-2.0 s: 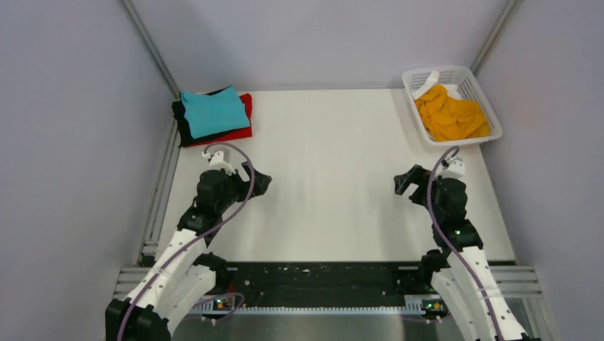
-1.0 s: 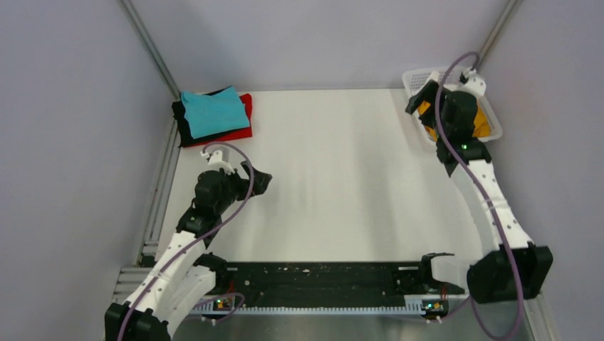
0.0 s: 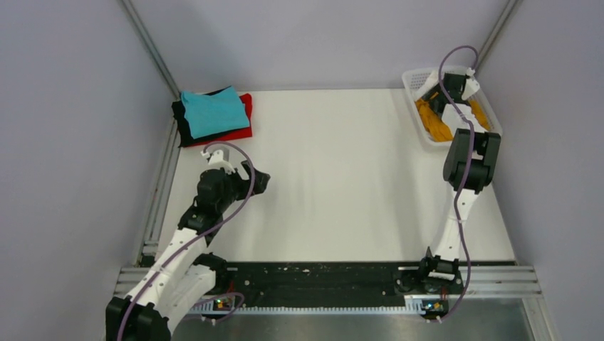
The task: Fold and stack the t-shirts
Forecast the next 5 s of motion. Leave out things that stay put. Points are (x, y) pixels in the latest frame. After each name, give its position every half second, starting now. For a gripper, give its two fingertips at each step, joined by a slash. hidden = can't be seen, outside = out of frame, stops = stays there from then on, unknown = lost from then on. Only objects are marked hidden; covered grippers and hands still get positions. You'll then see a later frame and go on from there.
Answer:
orange t-shirt: (451, 115) (446, 110) (429, 93) (377, 106) (343, 166) (341, 184) (341, 184) (341, 184) (344, 184) (337, 183) (338, 173)
robot's left gripper: (247, 181)/(268, 175) (246, 182)/(268, 176) (246, 180)/(267, 175) (247, 181)/(268, 175) (249, 185)/(270, 179) (257, 189)/(277, 183) (275, 185)/(294, 178) (298, 184)/(314, 180) (306, 188)/(306, 188) stops
robot's right gripper: (428, 100)/(441, 114) (434, 98)/(434, 98) (479, 9)/(480, 9) (414, 20)/(415, 20) (359, 144)/(360, 145) (372, 161)/(394, 166) (392, 170)/(416, 176) (390, 175)/(414, 180) (387, 181)/(411, 188) (372, 189)/(388, 194) (366, 184)/(367, 184)

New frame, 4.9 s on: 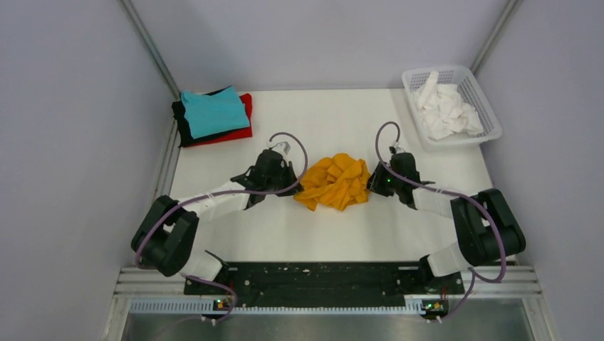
orange t-shirt: (335, 182) (350, 140) (340, 154) (329, 132) (332, 169) (337, 191) (338, 192) (338, 192) (339, 192) (341, 190) (347, 184)
robot's left gripper: (303, 188)/(303, 188) (278, 147)/(278, 147) (238, 120)/(238, 120) (237, 123)/(237, 123) (239, 134)/(241, 134) (217, 172)/(240, 158) (249, 175)/(269, 164) (240, 188)/(261, 174) stops
robot's right gripper: (364, 185)/(368, 186) (409, 124)/(410, 124) (442, 105)/(443, 105) (423, 105)/(424, 105) (416, 105)/(417, 105) (374, 139)/(396, 142) (330, 184)/(353, 180) (261, 244)/(274, 225) (266, 248)/(277, 233) (284, 241)/(291, 233) (311, 215)/(312, 215)

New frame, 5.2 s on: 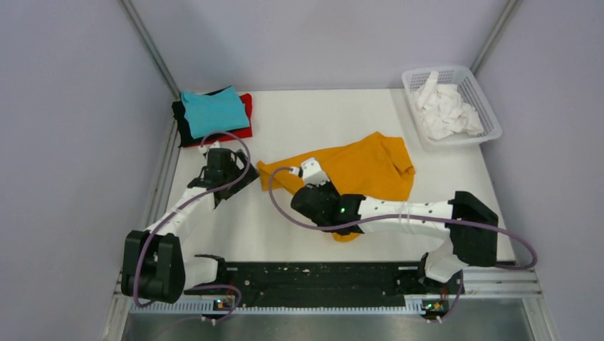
orange t-shirt: (350, 181) (348, 180) (349, 180) (349, 180) (349, 180) (348, 180) (345, 166) (338, 177) (331, 197) (322, 205) (319, 203)
robot's left gripper: (238, 188)/(258, 173) (251, 194)/(270, 181) (256, 200)/(275, 188) (255, 190)/(271, 177) (248, 172)/(262, 160) (260, 166)/(260, 166) (247, 139)/(247, 139) (179, 104)/(179, 104) (149, 114)/(149, 114) (219, 107)/(219, 107) (244, 126)/(244, 126)
robot's right gripper: (328, 186)/(328, 186) (379, 155)/(379, 155) (393, 138)/(393, 138) (396, 141)/(397, 141) (399, 142)/(399, 142) (397, 144)/(398, 144) (407, 127)/(408, 127) (464, 85)/(464, 84) (487, 97)/(488, 97) (402, 87)/(403, 87) (384, 113)/(384, 112)

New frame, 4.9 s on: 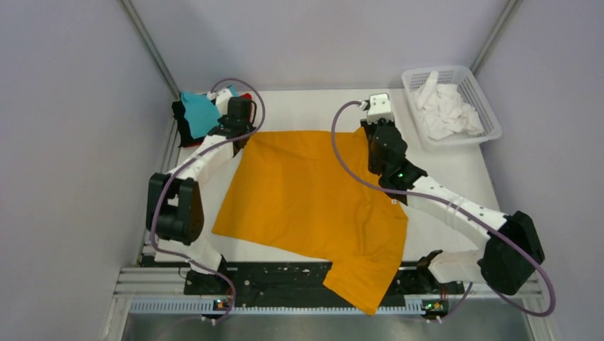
robot's left gripper: (242, 128)/(242, 128) (247, 110)/(247, 110) (247, 111)/(265, 99) (258, 140)/(280, 130) (256, 160)/(277, 150) (256, 163)/(276, 153) (253, 168)/(273, 157) (248, 180)/(268, 168) stops
robot's right gripper: (384, 113)/(384, 113) (385, 106)/(385, 106) (364, 91)/(390, 84) (342, 128)/(366, 125) (362, 128)/(385, 133) (367, 127)/(390, 132) (342, 130)/(363, 133) (326, 126)/(347, 127) (333, 125)/(355, 125) (331, 134)/(352, 135) (313, 115)/(335, 111)

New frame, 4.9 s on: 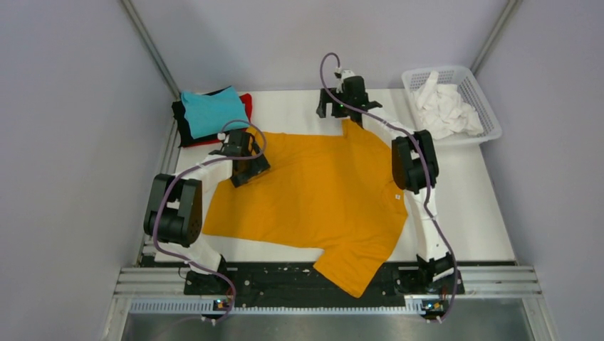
orange t-shirt: (315, 199) (315, 199) (317, 197) (334, 182) (336, 175) stops
robot's left gripper: (247, 181)/(267, 169) (247, 175)/(268, 162) (256, 174)/(276, 162) (267, 159)/(285, 146) (272, 149)/(290, 136) (242, 179)/(264, 165) (228, 221)/(245, 203) (239, 205)/(239, 205) stops
robot's right gripper: (316, 113)/(337, 111) (339, 150)/(364, 146) (356, 155)/(380, 156) (370, 134)/(393, 140) (373, 128)/(396, 133) (381, 152)/(407, 159) (381, 173)/(403, 179) (380, 179)/(403, 186) (366, 187)/(391, 190) (355, 247)/(375, 240) (371, 261)/(386, 256)

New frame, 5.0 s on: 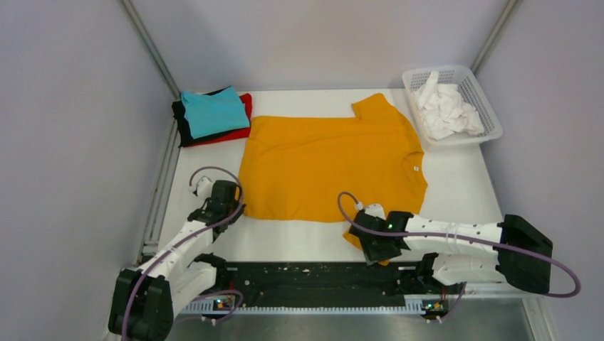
orange t-shirt: (337, 172) (337, 173) (336, 173) (335, 169) (335, 166) (335, 159) (335, 156) (334, 154) (334, 154) (334, 156) (333, 160)
robot's left gripper: (240, 208)/(240, 208) (239, 210)/(239, 210) (240, 213)/(240, 213) (240, 211)/(240, 211) (242, 199)/(242, 199) (241, 187)/(241, 187) (240, 178)/(240, 178) (239, 175)/(240, 174) (234, 166)/(250, 146) (261, 174)/(279, 159) (262, 196)/(280, 181)
robot's right gripper: (371, 260)/(386, 256) (381, 258)/(382, 258) (376, 250)/(376, 250) (378, 223)/(378, 223) (386, 198)/(387, 198) (389, 178)/(390, 178) (395, 162)/(396, 162) (392, 151)/(392, 151) (375, 146)/(404, 148) (357, 169)/(381, 171) (363, 191)/(386, 197)

